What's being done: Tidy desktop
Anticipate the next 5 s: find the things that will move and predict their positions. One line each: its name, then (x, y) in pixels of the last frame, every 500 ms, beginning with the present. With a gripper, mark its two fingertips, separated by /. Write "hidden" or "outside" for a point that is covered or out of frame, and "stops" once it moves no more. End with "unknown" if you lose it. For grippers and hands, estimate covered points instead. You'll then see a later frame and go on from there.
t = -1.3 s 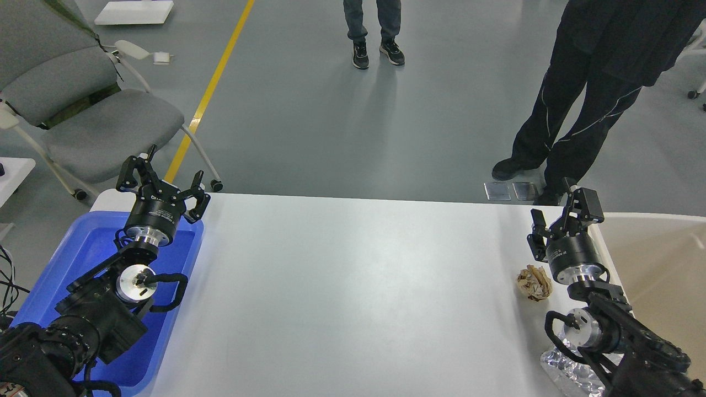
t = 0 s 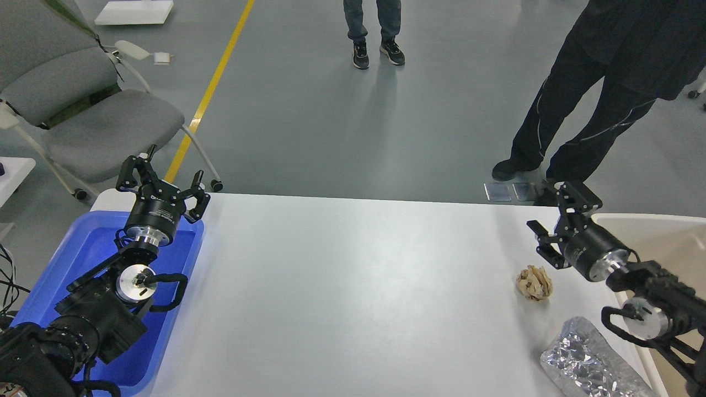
crumpled silver foil bag: (596, 369) (596, 369) (596, 369) (596, 369) (596, 369) (596, 369) (598, 367) (599, 364) (599, 352) (605, 325) (617, 281)
robot's right gripper: (554, 176)/(538, 213) (551, 194)/(554, 233) (538, 248)/(566, 261) (561, 333)/(598, 321) (585, 362)/(618, 344) (587, 362)/(615, 345) (607, 354)/(607, 354) (606, 350)/(606, 350) (600, 332)/(600, 332) (604, 306)/(604, 306) (607, 260)/(607, 260)

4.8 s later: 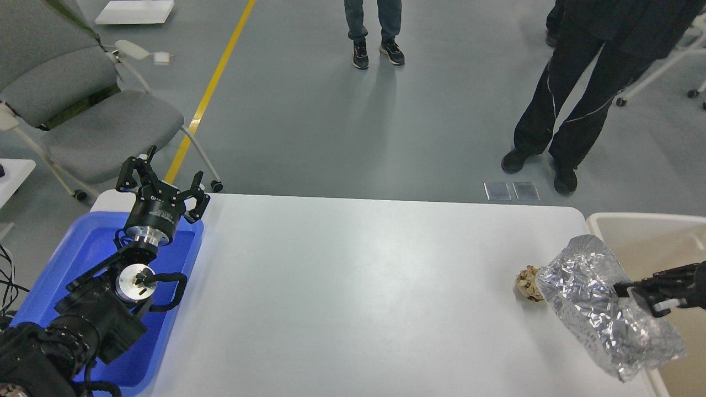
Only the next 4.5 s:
crumpled silver foil bag: (608, 307) (645, 250) (688, 213) (705, 230) (705, 266) (705, 282) (699, 290) hidden hidden hidden
robot's right gripper: (605, 279)/(605, 279) (632, 234)/(632, 234) outside outside outside outside outside outside outside (680, 205)/(644, 238)

